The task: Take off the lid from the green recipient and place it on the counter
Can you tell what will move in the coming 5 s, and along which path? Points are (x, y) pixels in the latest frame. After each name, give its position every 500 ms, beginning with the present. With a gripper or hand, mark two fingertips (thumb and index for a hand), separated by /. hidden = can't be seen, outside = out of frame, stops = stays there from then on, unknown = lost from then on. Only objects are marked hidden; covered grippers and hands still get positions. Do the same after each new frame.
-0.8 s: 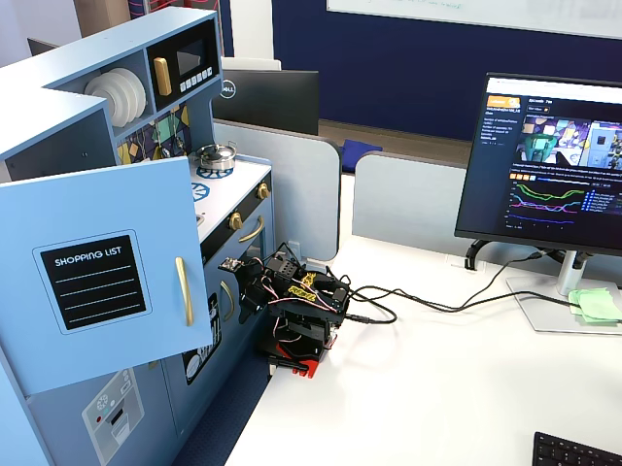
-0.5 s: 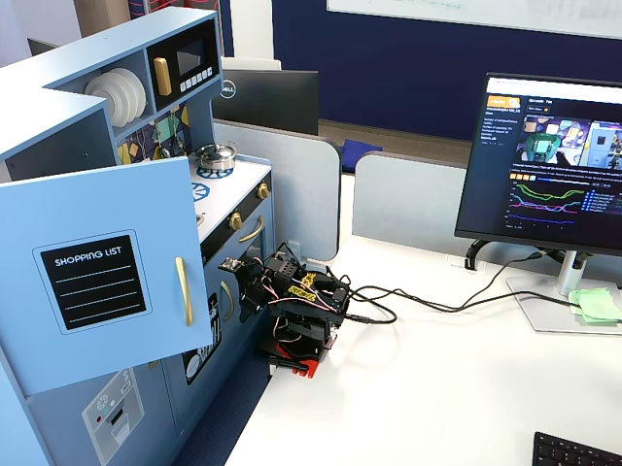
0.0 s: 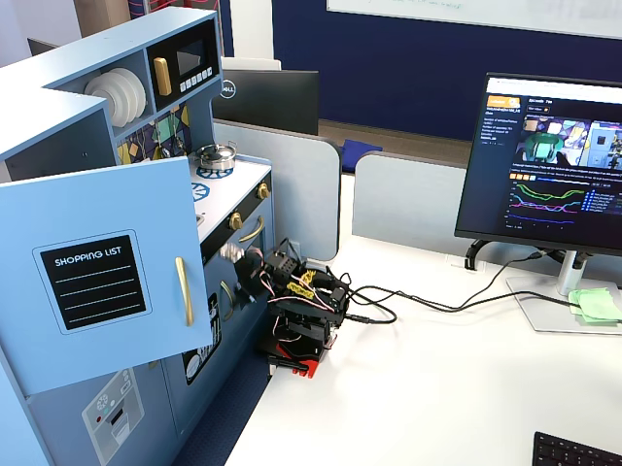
green lid: hidden hidden hidden hidden hidden hidden (176, 154) (190, 174) (198, 190) (200, 196) (200, 196)
black robot gripper: (224, 319)/(227, 317) (200, 272)/(205, 265) (177, 224)/(182, 213) (168, 203)/(172, 192) (168, 197)/(171, 190) (174, 184)/(177, 179) (183, 167)/(187, 162) (196, 182)/(202, 176) (203, 196)/(210, 190) (202, 196)/(215, 191) (208, 226)/(221, 221)
human hand: outside outside outside outside outside outside outside (620, 392)/(605, 354) (614, 406)/(604, 359) outside outside

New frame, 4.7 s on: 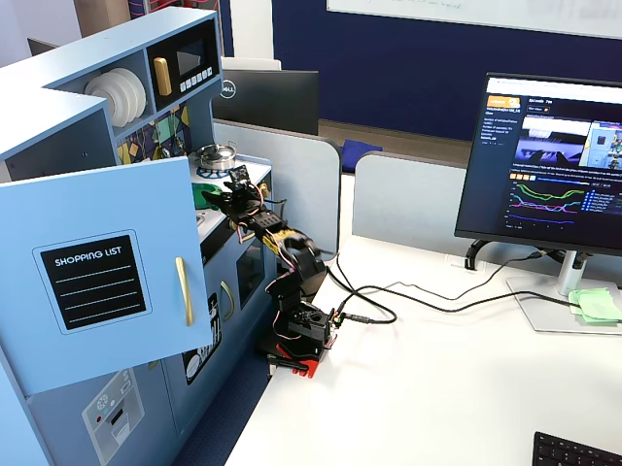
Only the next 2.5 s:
black robot gripper: (201, 194)/(218, 189) (213, 247)/(224, 243) (224, 299)/(229, 296) (243, 320)/(246, 318) stops

